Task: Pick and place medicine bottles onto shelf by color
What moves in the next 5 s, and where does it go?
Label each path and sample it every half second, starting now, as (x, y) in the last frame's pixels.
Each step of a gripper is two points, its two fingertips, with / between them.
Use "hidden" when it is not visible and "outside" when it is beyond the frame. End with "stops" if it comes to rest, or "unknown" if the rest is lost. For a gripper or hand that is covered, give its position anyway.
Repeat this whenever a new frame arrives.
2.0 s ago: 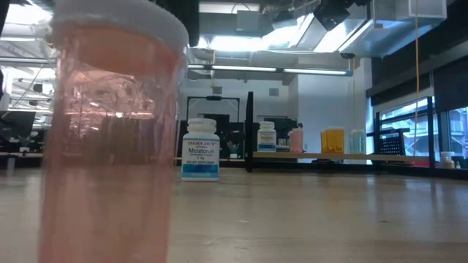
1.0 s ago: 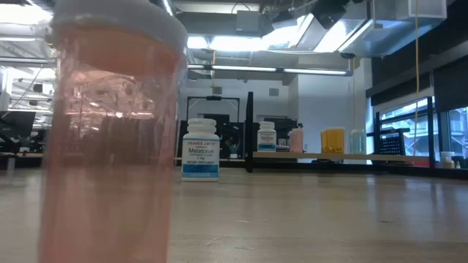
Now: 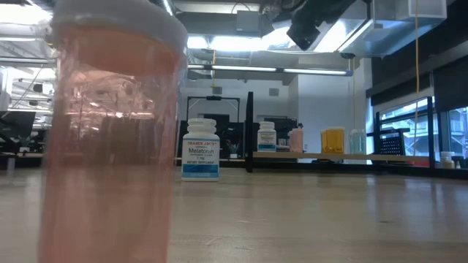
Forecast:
robot's right gripper: (300, 15)/(288, 34) outside/(280, 15) outside/(273, 6) outside/(259, 11) (245, 21)/(238, 38) (211, 45)/(207, 60) (211, 71)/(206, 82) (199, 92)/(196, 100) (199, 129)/(196, 133) (203, 137)/(199, 139) (199, 137)/(197, 139)

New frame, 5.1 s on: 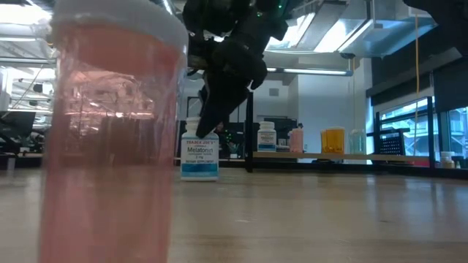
white melatonin bottle: (200, 149) (220, 98) (238, 86) (255, 77) (267, 81) (267, 109) (267, 128) (269, 132) stops
robot's left gripper: outside outside outside outside (145, 8)/outside (149, 23)/(167, 18) stops
robot's right gripper: (200, 137)/(197, 139) (220, 89)/(216, 96) (239, 46)/(237, 56) (268, 58)/(267, 63) (267, 67)/(267, 72) (263, 100)/(263, 103) (264, 123)/(263, 124) (269, 126)/(269, 127) stops

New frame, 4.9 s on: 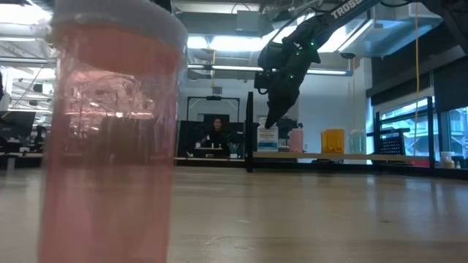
robot's left gripper: (150, 26)/(169, 21) (150, 26)/(169, 21) (149, 26)/(168, 21) (146, 28)/(164, 22) (131, 31)/(146, 23) (108, 13)/outside outside outside outside outside outside
robot's right gripper: (266, 128)/(266, 129) (267, 127)/(266, 129) (267, 119)/(267, 121) (268, 89)/(268, 92) (277, 41)/(274, 49) outside/(281, 7) outside outside outside outside outside

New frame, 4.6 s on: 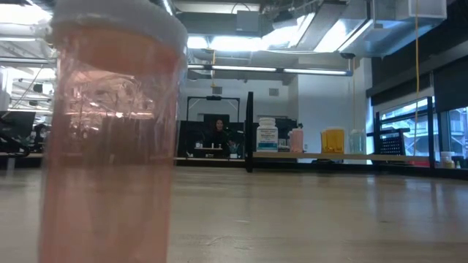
robot's right gripper: outside outside outside outside outside outside outside outside/(113, 59) outside/(79, 46) stops

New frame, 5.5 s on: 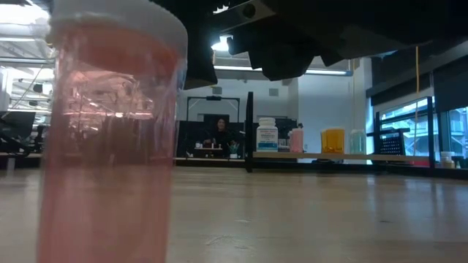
pink pill bottle with white cap: (111, 137) (107, 138) (106, 139) (103, 139) (101, 139) (97, 137) (76, 95) (114, 28) (176, 8) (224, 18) (272, 29)
robot's right gripper: outside/(78, 48) (157, 28)/(68, 72) (177, 17)/(70, 67) (183, 70)/(72, 97) (165, 76)/(69, 99) (143, 75)/(85, 91) (112, 55)/(77, 78) outside/(119, 5) outside outside/(239, 8) (275, 8)/(278, 15)

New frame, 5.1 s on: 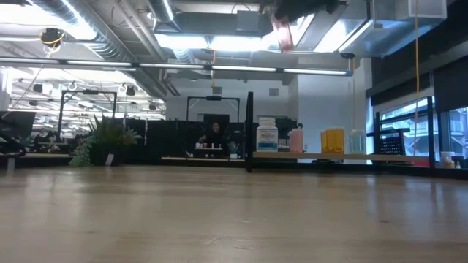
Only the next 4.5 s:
pink pill bottle with white cap: (282, 31) (276, 66) (290, 104) (306, 130) (321, 156) (325, 161) (328, 162) (328, 167) (327, 173) (326, 177)
robot's left gripper: outside outside outside (136, 5)/outside (140, 7)/outside (141, 7)/outside (141, 7)/outside (136, 10)/outside stops
robot's right gripper: (277, 17)/(281, 23) (272, 51)/(277, 56) (285, 89)/(289, 92) (307, 126)/(310, 128) (320, 147)/(321, 147) (319, 148)/(321, 149) (321, 151)/(323, 151) (313, 139)/(312, 140) (310, 131)/(307, 132) (349, 105)/(329, 105)

